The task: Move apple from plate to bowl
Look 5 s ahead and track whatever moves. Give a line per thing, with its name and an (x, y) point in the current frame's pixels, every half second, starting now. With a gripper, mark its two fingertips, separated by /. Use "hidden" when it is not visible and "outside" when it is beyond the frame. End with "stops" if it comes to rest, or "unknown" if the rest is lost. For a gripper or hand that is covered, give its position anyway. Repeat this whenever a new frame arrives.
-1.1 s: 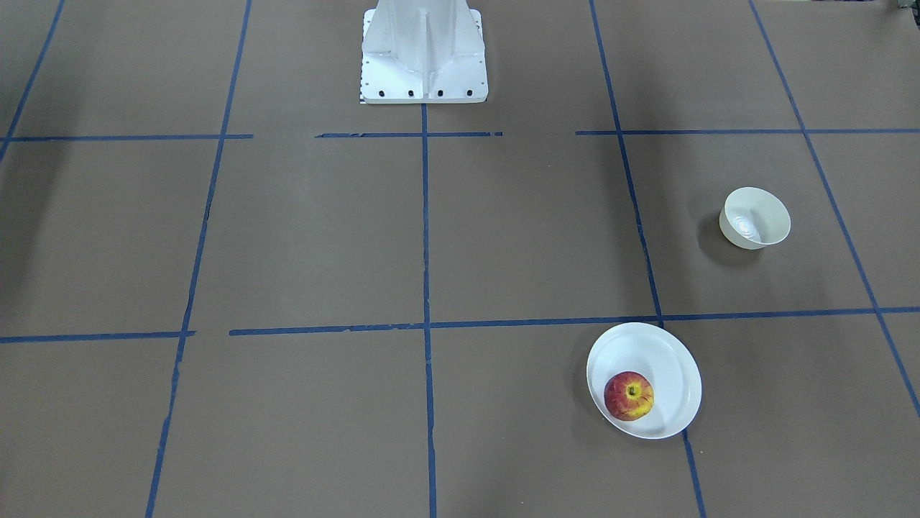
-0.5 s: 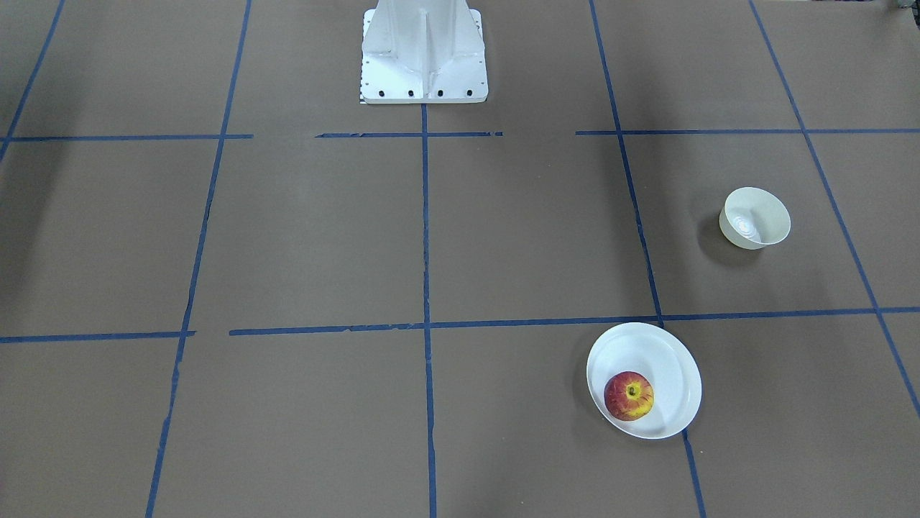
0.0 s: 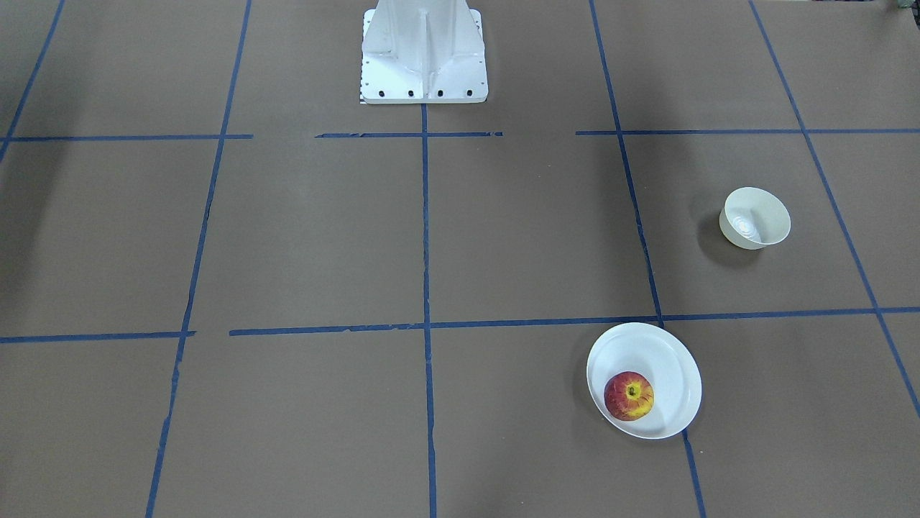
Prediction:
red-yellow apple: (628, 396) (628, 396) (628, 396) (628, 396) (628, 396) (629, 396) (631, 396) (667, 362) (718, 313) (752, 274) (768, 245)
robot's left gripper: outside outside/(882, 243) (773, 344)/(715, 343) (702, 383)/(646, 389) (676, 395)/(622, 405) (663, 397)/(611, 406) (652, 394)/(603, 401) (652, 401)/(612, 406) (704, 351)/(660, 354) (803, 239)/(758, 237) (840, 196)/(800, 194)

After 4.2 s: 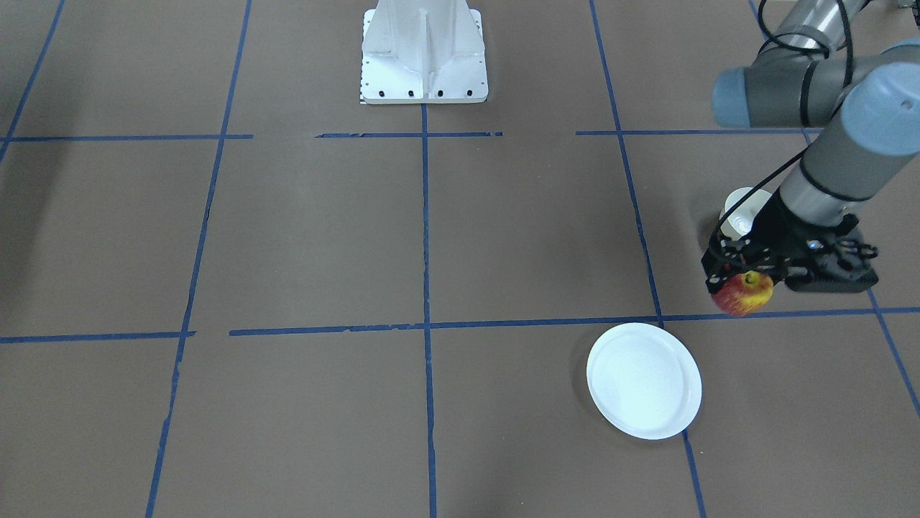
red-yellow apple: (743, 289) (760, 260) (777, 230) (787, 209) (778, 209) (769, 210) (760, 210) (751, 210) stops
robot's left gripper: (752, 296)/(707, 296) (831, 204)/(787, 200) (835, 204)/(798, 203) (789, 213)/(755, 212) (782, 214)/(748, 215) (775, 214)/(742, 214) (774, 214)/(739, 213) (777, 212)/(737, 211) (819, 201)/(771, 198) outside/(917, 169) outside

